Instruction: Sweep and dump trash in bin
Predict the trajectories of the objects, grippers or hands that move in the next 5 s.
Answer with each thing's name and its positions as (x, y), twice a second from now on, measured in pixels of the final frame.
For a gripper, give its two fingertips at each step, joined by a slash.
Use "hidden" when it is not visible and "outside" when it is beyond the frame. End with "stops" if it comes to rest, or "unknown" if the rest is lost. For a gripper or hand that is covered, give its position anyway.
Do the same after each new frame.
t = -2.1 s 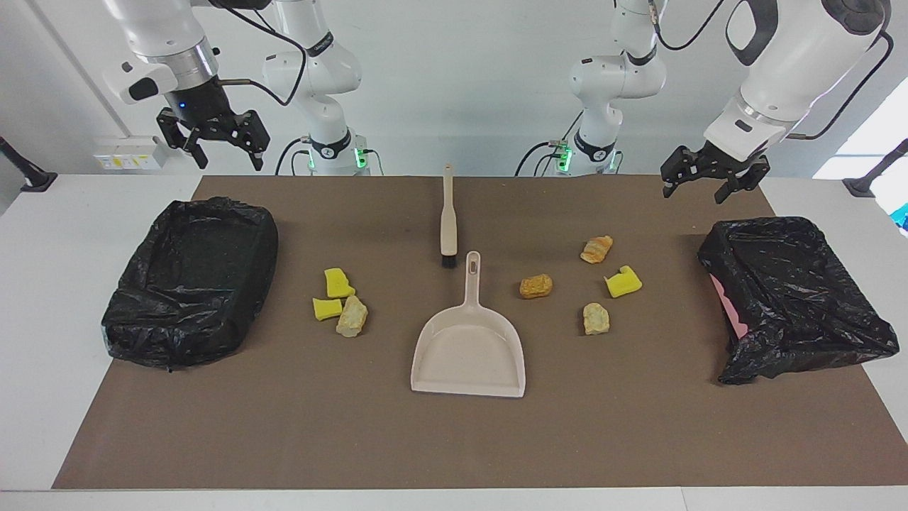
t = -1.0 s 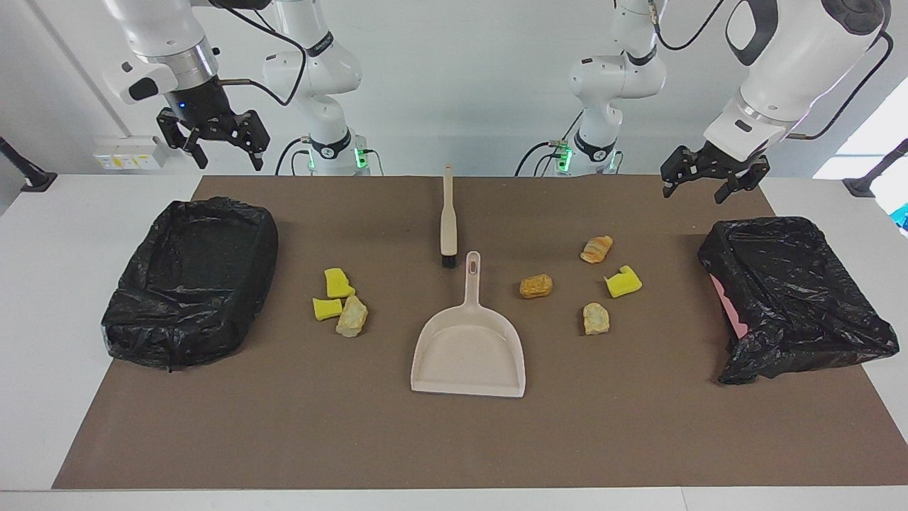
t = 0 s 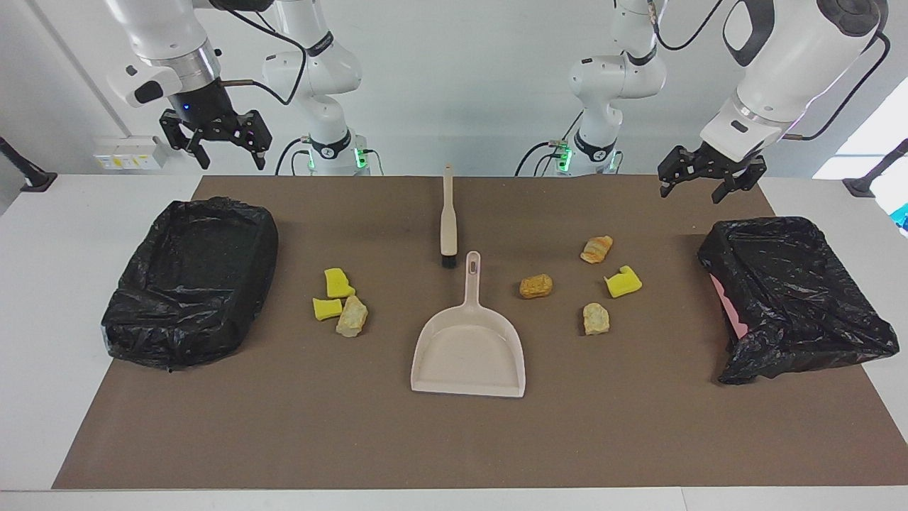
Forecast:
beige hand brush: (448, 223) (448, 223) (448, 223) (448, 223) (448, 223) (448, 223) (448, 223) (448, 223) (446, 223) (484, 224) (546, 233)
robot's left gripper: (666, 194)/(714, 199) (662, 194)/(709, 200) (608, 198)/(651, 208) (540, 202)/(578, 213) (464, 189)/(499, 197) (434, 191)/(467, 197) (438, 195)/(457, 197) (439, 195)/(454, 197) (443, 197)/(452, 198) (472, 194)/(482, 194) (528, 202)/(538, 199)
robot's right gripper: (209, 166)/(260, 167) (212, 165)/(262, 166) (214, 164)/(264, 164) (215, 164)/(265, 164) (218, 164)/(267, 164) (220, 164)/(269, 163) (223, 164)/(272, 163) (225, 163)/(273, 163) (227, 163)/(275, 162) (231, 164)/(279, 162) (290, 189)/(338, 191)

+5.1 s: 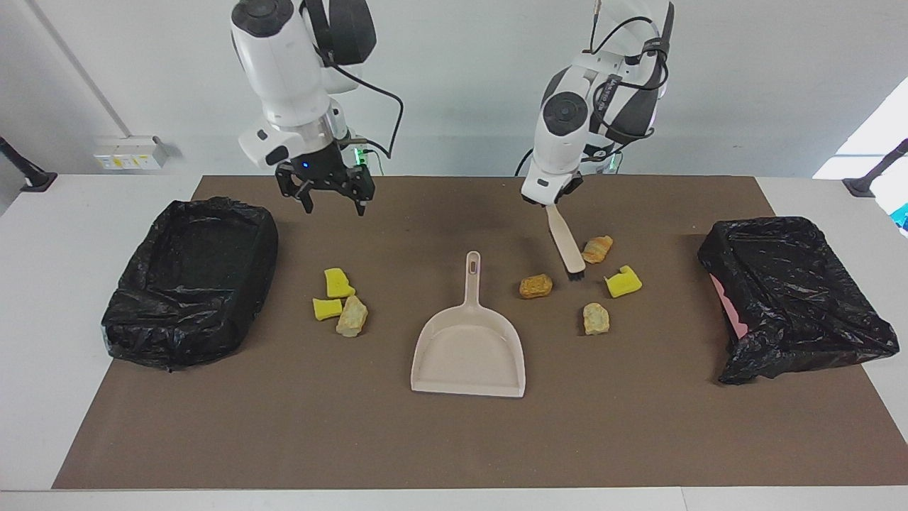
beige dustpan: (468, 342) (468, 342) (468, 342) (465, 342) (462, 337) (460, 302) (459, 278) (469, 279) (477, 280) stops
beige hand brush: (562, 236) (621, 233) (628, 231) (605, 243) (585, 253) (600, 254) (620, 260) (618, 282) (602, 294) (552, 280) (518, 263)
small croissant: (597, 250) (597, 250) (597, 250) (580, 260) (562, 272) (560, 274) (559, 275) (559, 275) (557, 275) (545, 273) (525, 271)
brown bread roll: (535, 287) (535, 287) (535, 287) (535, 287) (535, 287) (533, 288) (532, 288) (532, 288) (531, 288) (518, 281) (484, 265)
yellow and green sponge piece: (623, 282) (632, 277) (646, 277) (627, 292) (602, 304) (598, 304) (596, 308) (592, 308) (576, 305) (526, 294) (481, 285)
small pale bread chunk: (596, 319) (596, 319) (596, 319) (594, 321) (593, 323) (593, 325) (592, 329) (591, 329) (577, 326) (527, 315) (482, 304)
robot's left gripper: (541, 204)/(551, 201) (593, 206)/(602, 201) (604, 208)/(612, 203) (583, 218)/(592, 216) (571, 231)/(580, 230) (584, 221)/(594, 222) (617, 226)/(627, 228) (619, 265)/(629, 266) (576, 259)/(586, 261) (518, 240)/(527, 242) (509, 234)/(519, 236)
robot's right gripper: (308, 206)/(355, 208) (391, 272)/(434, 274) (447, 282)/(487, 283) (454, 288)/(479, 289) (452, 292)/(465, 290) (412, 267)/(423, 260) (406, 257)/(411, 246) (425, 264)/(430, 254) stops

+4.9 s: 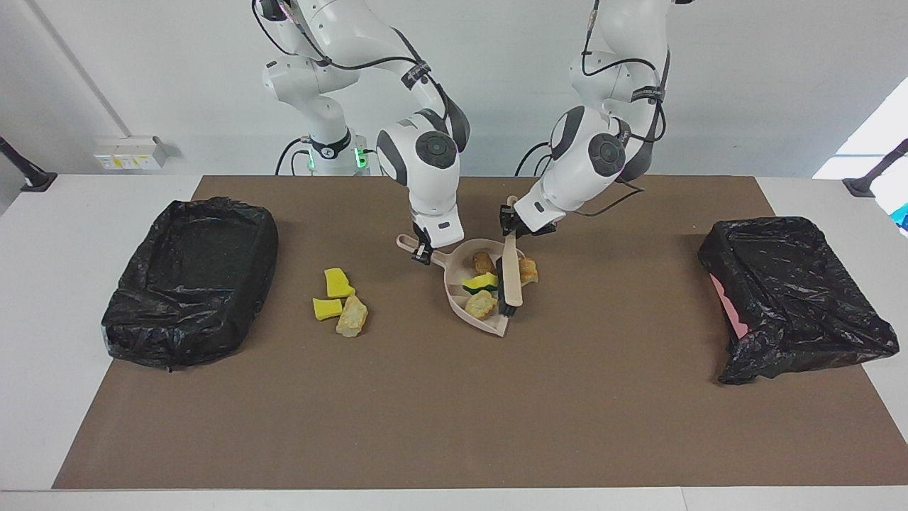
beige dustpan: (477, 281) (477, 281) (477, 281) (476, 281) (475, 281) (429, 271) (347, 252) (209, 224) (153, 210) (153, 216) (155, 204)
beige hand brush: (511, 265) (544, 253) (547, 243) (524, 246) (517, 246) (514, 238) (502, 222) (489, 216) stops
small croissant: (525, 271) (525, 272) (523, 272) (502, 269) (486, 265) (440, 254) (364, 237) (235, 211) (195, 203) (222, 226) (224, 281)
brown bread roll: (484, 265) (485, 265) (485, 266) (478, 267) (467, 268) (419, 256) (338, 233) (204, 207) (166, 202) (192, 213) (199, 230)
yellow and green sponge piece: (480, 284) (488, 289) (490, 290) (482, 290) (470, 291) (419, 279) (331, 257) (196, 231) (159, 223) (181, 230) (224, 258)
small pale bread chunk: (481, 304) (485, 306) (485, 307) (483, 307) (479, 307) (425, 297) (331, 280) (192, 254) (162, 246) (177, 254) (238, 231)
robot's left gripper: (505, 234)/(515, 236) (525, 225)/(534, 223) (532, 216)/(541, 215) (506, 210)/(515, 212) (527, 220)/(536, 222) (534, 218)/(543, 218) (483, 190)/(492, 189) (474, 191)/(483, 191) (477, 202)/(500, 200) (532, 229)/(567, 229) (613, 227)/(654, 228)
robot's right gripper: (426, 263)/(431, 253) (426, 263)/(431, 253) (426, 263)/(431, 253) (426, 263)/(431, 253) (421, 260)/(427, 250) (377, 238)/(386, 229) (266, 207)/(278, 199) (149, 181)/(162, 173) (82, 170)/(94, 161) (86, 187)/(95, 175) (68, 153)/(77, 142)

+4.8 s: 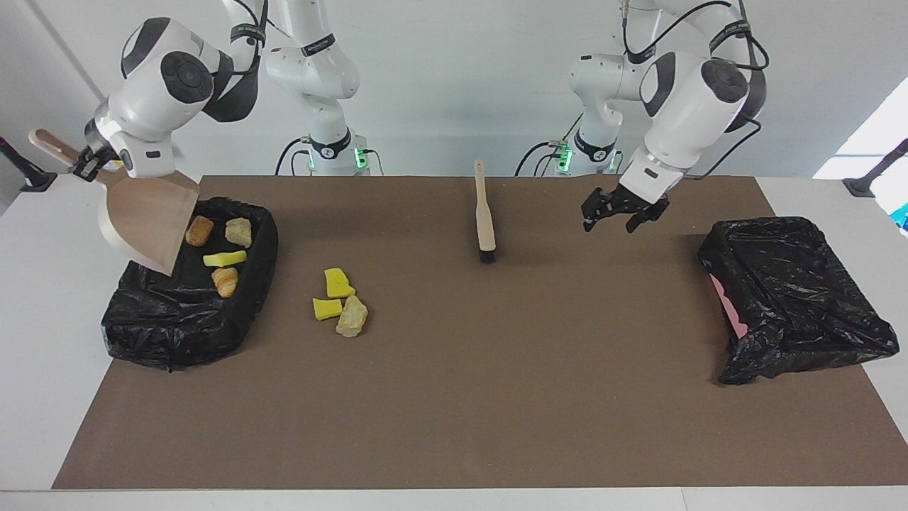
beige dustpan: (142, 213) (176, 190) (296, 231) (353, 273) (417, 348) (457, 370) (483, 377) stops
brown bread roll: (199, 230) hidden (180, 233) stops
robot's left gripper: (584, 229)/(623, 230) (652, 213)/(696, 215) (661, 201)/(707, 204) (665, 201)/(711, 205) (665, 201)/(711, 205) (665, 202)/(711, 205) (665, 202)/(711, 205) (665, 202)/(711, 205) (666, 202)/(712, 205) (662, 217)/(709, 221) (591, 263)/(637, 274)
robot's right gripper: (74, 175)/(83, 163) (104, 130)/(117, 121) (249, 171)/(264, 167) (341, 208)/(357, 208) (413, 282)/(429, 282) (458, 313)/(472, 313) (475, 315)/(489, 314) (465, 308)/(503, 306) (470, 240)/(510, 234) (466, 182)/(500, 177) (463, 180)/(495, 175)

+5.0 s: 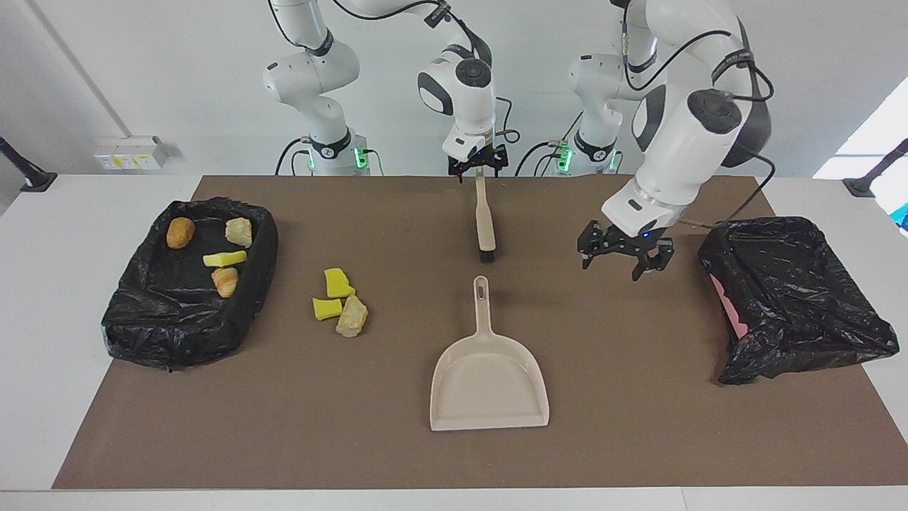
beige dustpan: (488, 378) (488, 378) (488, 378) (488, 378) (489, 379) (498, 380) (505, 368) (483, 326) (465, 297) (460, 295) (444, 291)
beige hand brush: (484, 219) (483, 218) (478, 218) (460, 217) (430, 217) (367, 231) (296, 258) (296, 278) (309, 290) (337, 286) (389, 269)
notched yellow sponge piece: (338, 284) (338, 284) (338, 284) (338, 284) (338, 284) (338, 284) (338, 284) (338, 284) (340, 283) (349, 282) (377, 282)
small yellow sponge piece: (328, 308) (328, 308) (328, 308) (328, 308) (328, 308) (328, 308) (328, 308) (328, 308) (335, 306) (362, 300) (425, 287)
large pale bread chunk: (352, 317) (352, 317) (352, 317) (352, 317) (352, 317) (352, 317) (352, 317) (352, 317) (356, 317) (376, 315) (430, 308)
robot's left gripper: (586, 267)/(631, 277) (498, 285)/(539, 294) (458, 292)/(499, 293) (467, 307)/(506, 307) (480, 311)/(494, 311) (516, 321)/(530, 325) (545, 299)/(557, 307) (540, 274)/(546, 285) (521, 267)/(525, 278) (495, 261)/(500, 270) (491, 262)/(496, 272)
robot's right gripper: (463, 181)/(495, 176) (467, 187)/(493, 183) (471, 189)/(480, 188) (450, 190)/(460, 188) (410, 181)/(420, 179) (349, 195)/(360, 196) (289, 221)/(300, 221) (288, 234)/(299, 234) (304, 252)/(315, 252) (358, 248)/(368, 247) (392, 230)/(402, 227)

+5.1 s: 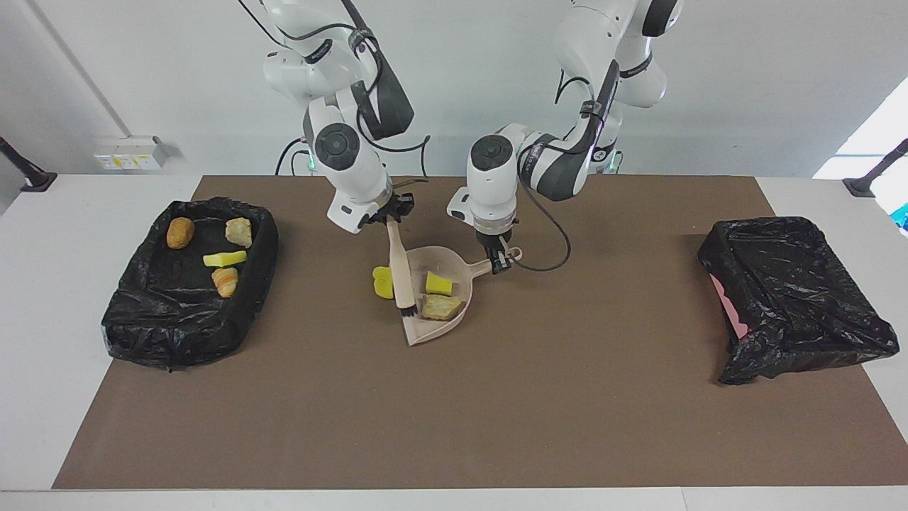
beige dustpan: (441, 290) (443, 290) (444, 287) (449, 291) (502, 308) (563, 306) (684, 270) (759, 259) (834, 247) (868, 244) (885, 234)
beige hand brush: (400, 265) (363, 260) (392, 254) (391, 246) (406, 196) (439, 203) (441, 213) stops
notched yellow sponge piece: (383, 282) (390, 282) (419, 277) (426, 281) (479, 295) (539, 289) (655, 252) (727, 245) (797, 237) (820, 241) (812, 247)
small yellow sponge piece: (438, 284) (444, 285) (445, 283) (451, 286) (505, 303) (566, 302) (687, 266) (759, 257) (832, 247) (858, 249) (856, 250)
large pale bread chunk: (441, 307) (447, 308) (448, 304) (455, 308) (504, 327) (565, 328) (685, 292) (755, 283) (824, 274) (786, 294) (768, 294)
robot's left gripper: (491, 263)/(496, 272) (497, 265)/(502, 275) (500, 263)/(503, 273) (512, 270)/(516, 280) (572, 292)/(576, 303) (653, 294)/(658, 307) (765, 260)/(771, 273) (869, 237)/(876, 249) outside outside outside
robot's right gripper: (387, 222)/(397, 220) (350, 218)/(360, 217) (381, 215)/(390, 212) (375, 194)/(385, 193) (412, 151)/(422, 152) (438, 172)/(448, 172) (436, 183)/(445, 182) (433, 183)/(462, 182) (395, 207)/(433, 209) (370, 200)/(410, 204) (317, 195)/(361, 198)

